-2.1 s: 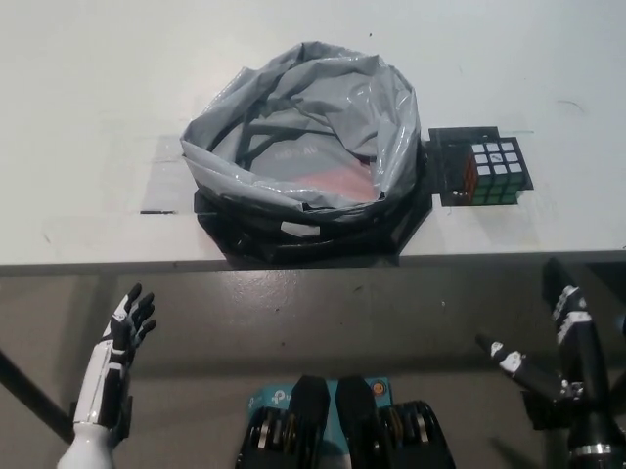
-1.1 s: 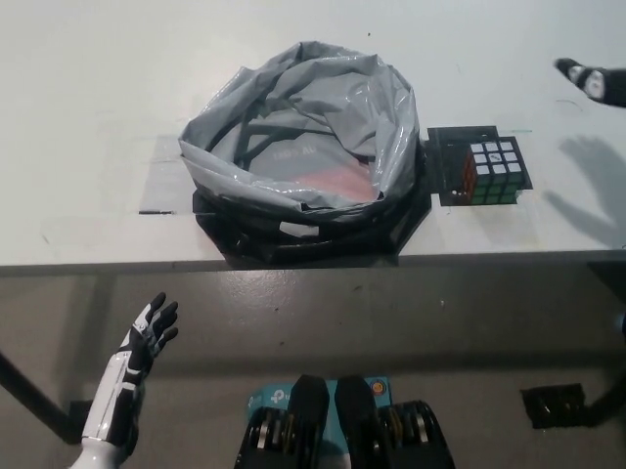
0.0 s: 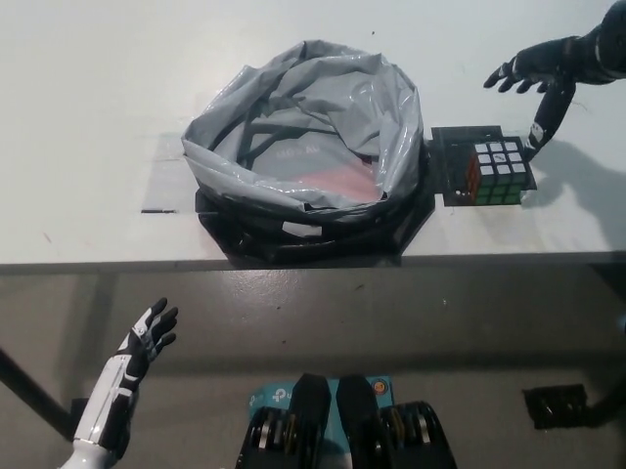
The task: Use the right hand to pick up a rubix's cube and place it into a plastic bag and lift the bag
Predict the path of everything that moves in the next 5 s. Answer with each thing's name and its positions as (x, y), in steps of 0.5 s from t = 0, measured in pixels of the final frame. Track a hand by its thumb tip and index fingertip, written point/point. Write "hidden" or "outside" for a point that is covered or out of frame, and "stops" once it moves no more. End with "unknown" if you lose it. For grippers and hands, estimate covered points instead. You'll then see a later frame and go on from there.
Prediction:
Rubik's cube: (494, 174) (494, 174) (494, 174) (494, 174) (494, 174) (494, 174) (492, 167) (491, 168) (500, 172) (518, 167) (525, 122)
right robot hand: (525, 160)/(485, 85) (516, 176)/(472, 107) (513, 190)/(469, 122) (512, 199)/(473, 131) (512, 203)/(477, 137) (497, 200)/(465, 130) (480, 196)/(454, 130) (465, 192)/(455, 142) (473, 192)/(465, 143) (487, 179)/(486, 139) (496, 124)/(497, 76)

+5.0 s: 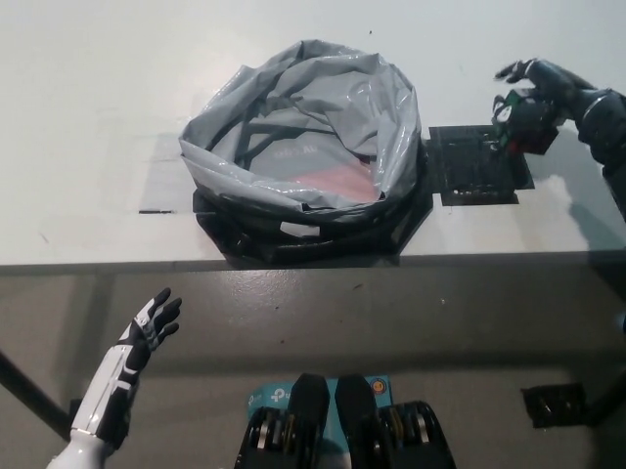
Rubik's cube: (525, 122) (511, 24) (403, 0) (317, 51) (329, 142) (328, 172) (323, 175) stops
right robot hand: (496, 124)/(497, 76) (489, 5)/(484, 0) (377, 0)/(377, 0) (288, 41)/(293, 0) (296, 144)/(299, 87) (289, 134)/(297, 59) (298, 60)/(313, 0) (334, 51)/(356, 5) (352, 124)/(375, 35) (358, 146)/(384, 67) (368, 139)/(398, 63)

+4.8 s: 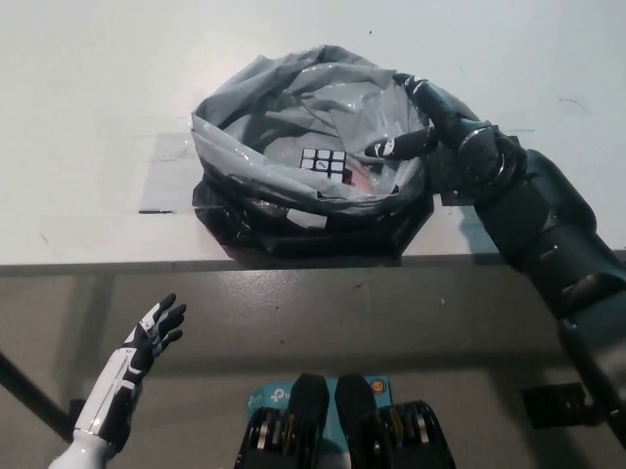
Rubik's cube: (323, 175) (321, 176) (318, 179) (308, 185) (323, 139) hidden hidden hidden hidden hidden hidden
black and grey plastic bag: (313, 159) (309, 160) (306, 162) (297, 167) (312, 113) (311, 40) (298, 0) (289, 0) (311, 61) (323, 0) (347, 15)
right robot hand: (366, 151)/(394, 76) (368, 134)/(401, 65) (364, 145)/(403, 94) (376, 143)/(404, 113) (400, 64)/(425, 47) (406, 9)/(429, 4) (401, 0)/(423, 0) (386, 0)/(408, 0) (393, 0)/(416, 0) (396, 0)/(416, 0) (403, 0)/(423, 0)

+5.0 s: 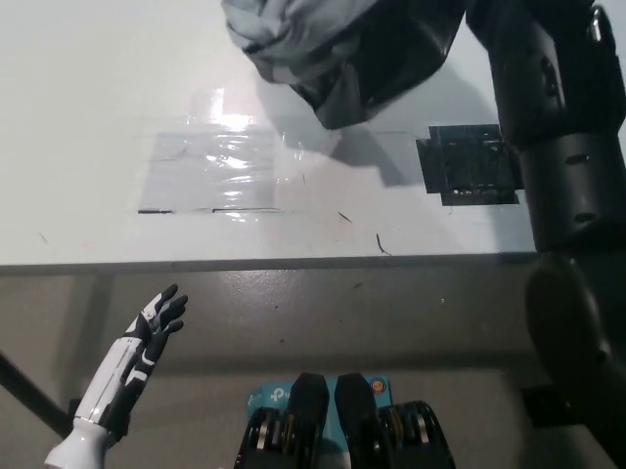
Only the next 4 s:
Rubik's cube: hidden hidden hidden (337, 119) (355, 117) hidden hidden hidden hidden
black and grey plastic bag: (347, 15) (358, 97) (366, 81) (375, 78) (418, 98) (431, 108) stops
left robot hand: (142, 317)/(177, 285) (143, 317)/(177, 285) (144, 316)/(179, 285) (144, 315)/(179, 285) (145, 315)/(180, 284) (145, 302)/(179, 272) (152, 247)/(186, 218) (153, 240)/(187, 208) (136, 285)/(169, 252)
right robot hand: (403, 0)/(423, 0) (366, 29)/(379, 0) (351, 60)/(377, 0) outside outside outside (500, 235)/(569, 45) (460, 316)/(523, 191) (459, 366)/(519, 259)

